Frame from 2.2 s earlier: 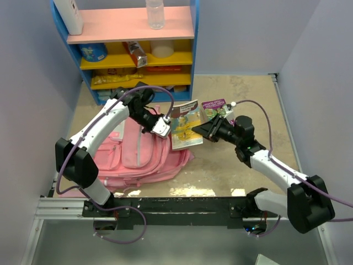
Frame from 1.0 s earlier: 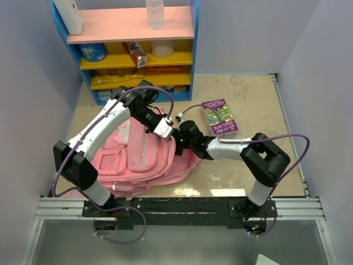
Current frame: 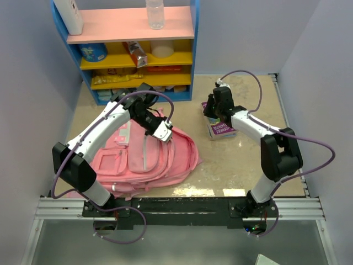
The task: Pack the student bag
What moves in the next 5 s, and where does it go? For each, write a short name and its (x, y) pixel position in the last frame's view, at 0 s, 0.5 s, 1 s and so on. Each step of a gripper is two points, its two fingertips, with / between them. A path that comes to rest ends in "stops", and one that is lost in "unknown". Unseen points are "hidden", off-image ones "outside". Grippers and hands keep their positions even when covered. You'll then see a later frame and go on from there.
purple Treehouse book: (220, 118) (221, 118) (226, 119) (231, 119) (233, 120) (236, 120) (236, 120) (236, 120) (232, 118) (226, 114) (223, 113)
robot's right gripper: (205, 111)/(207, 112) (199, 111)/(201, 111) (204, 113)/(206, 114) (206, 106)/(220, 110) (228, 104)/(242, 113) (187, 101)/(199, 103) (244, 106)/(256, 118) (240, 115)/(251, 127) (234, 113)/(244, 124) (222, 112)/(235, 120) (227, 109)/(240, 118)

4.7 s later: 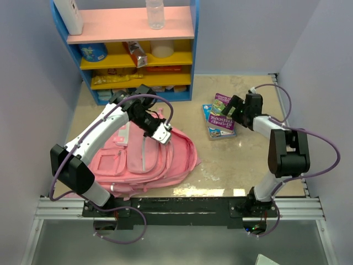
purple Treehouse book: (223, 113) (223, 113) (223, 113) (221, 112) (212, 113) (191, 133) (179, 144) (170, 149) (162, 148) (155, 146) (153, 146)
robot's left gripper: (170, 140)/(170, 141) (170, 140)/(170, 141) (170, 140)/(169, 141) (169, 141)/(169, 141) (168, 140)/(168, 140) (166, 133)/(166, 133) stops
robot's right gripper: (223, 112)/(236, 120) (228, 108)/(240, 118) (226, 104)/(233, 114) (229, 107)/(231, 110) (222, 106)/(224, 108) (195, 127)/(195, 129) (179, 136)/(179, 138) (168, 140)/(168, 142) (162, 128)/(164, 130) (153, 139)/(162, 142) (170, 132)/(178, 133)

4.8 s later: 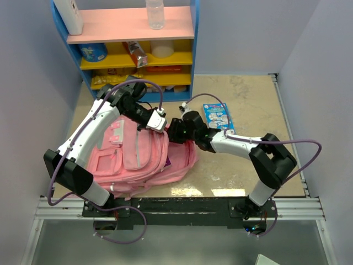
blue book: (219, 121) (219, 121) (219, 121) (216, 119) (213, 118) stops
robot's left gripper: (166, 132)/(165, 132) (168, 136)/(168, 136) (168, 137)/(168, 137) (169, 138)/(168, 138) (169, 138)/(169, 139) (168, 139)/(168, 139) (169, 138)/(168, 140) (189, 99)/(188, 112) (199, 106)/(201, 113) (200, 107)/(205, 114) (200, 112)/(205, 118)
robot's right gripper: (162, 138)/(166, 139) (205, 105)/(220, 112) (217, 111)/(234, 116) (220, 118)/(234, 123) (225, 123)/(225, 123) (216, 110)/(228, 115) (215, 110)/(227, 115) (221, 118)/(226, 120) (220, 127)/(231, 132) (218, 117)/(228, 124) (215, 119)/(225, 127)

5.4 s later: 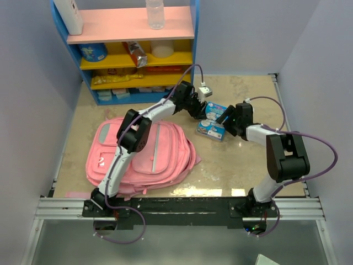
blue book: (214, 121) (213, 126) (211, 131) (211, 131) (210, 132) (210, 132) (210, 131) (210, 129) (208, 128) (208, 125) (211, 124)
robot's left gripper: (204, 114)/(207, 118) (209, 120)/(209, 120) (205, 121)/(205, 121) (205, 117)/(206, 120) (203, 110)/(209, 121) (207, 120)/(210, 126) (210, 119)/(210, 119) (209, 112)/(209, 113) (209, 112)/(209, 112) (209, 110)/(209, 110) (202, 104)/(207, 114)
robot's right gripper: (216, 120)/(225, 128) (224, 122)/(233, 131) (234, 125)/(242, 135) (227, 124)/(234, 134) (227, 124)/(233, 134) (225, 125)/(232, 134) (224, 128)/(231, 137) (224, 128)/(230, 137) (212, 123)/(217, 132) (212, 121)/(217, 126) (215, 121)/(216, 123)

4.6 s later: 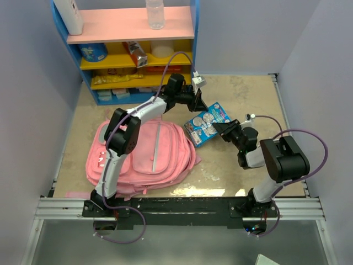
blue book: (208, 124) (212, 124) (215, 124) (216, 124) (216, 125) (216, 125) (211, 122) (200, 124) (181, 136) hidden hidden
robot's left gripper: (208, 109)/(208, 110) (198, 99)/(204, 113) (188, 129)/(189, 147) (190, 147)/(192, 158) (186, 143)/(190, 161) (187, 153)/(187, 153) (180, 135)/(180, 135) (174, 126)/(174, 126) (174, 128)/(174, 128) (177, 130)/(177, 130) (179, 133)/(179, 133)
robot's right gripper: (213, 124)/(214, 125) (217, 118)/(219, 120) (220, 123)/(222, 124) (220, 123)/(223, 125) (220, 123)/(223, 125) (221, 123)/(223, 125) (219, 120)/(221, 122) (206, 118)/(207, 120) (180, 131)/(181, 133) (161, 125)/(167, 128) (170, 132)/(179, 133)

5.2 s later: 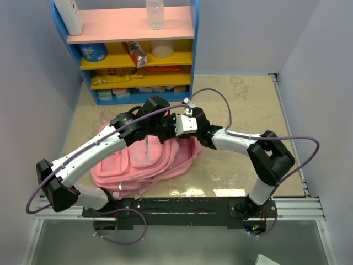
robot's left gripper: (179, 134)/(179, 134) (180, 137)/(180, 137) (180, 137)/(180, 137) (181, 138)/(181, 138) (180, 138)/(180, 138) (180, 138)/(180, 138) (180, 138)/(180, 138) (173, 110)/(176, 117) (158, 112)/(161, 120) (154, 123)/(157, 130) (147, 128)/(150, 136)
robot's right gripper: (163, 133)/(172, 133) (170, 141)/(181, 140) (183, 127)/(187, 127) (180, 115)/(181, 115) (172, 123)/(173, 123) (167, 134)/(168, 134) (173, 130)/(189, 132) (183, 149)/(195, 146) (163, 199)/(177, 184) (151, 198)/(165, 184) (143, 194)/(151, 186)

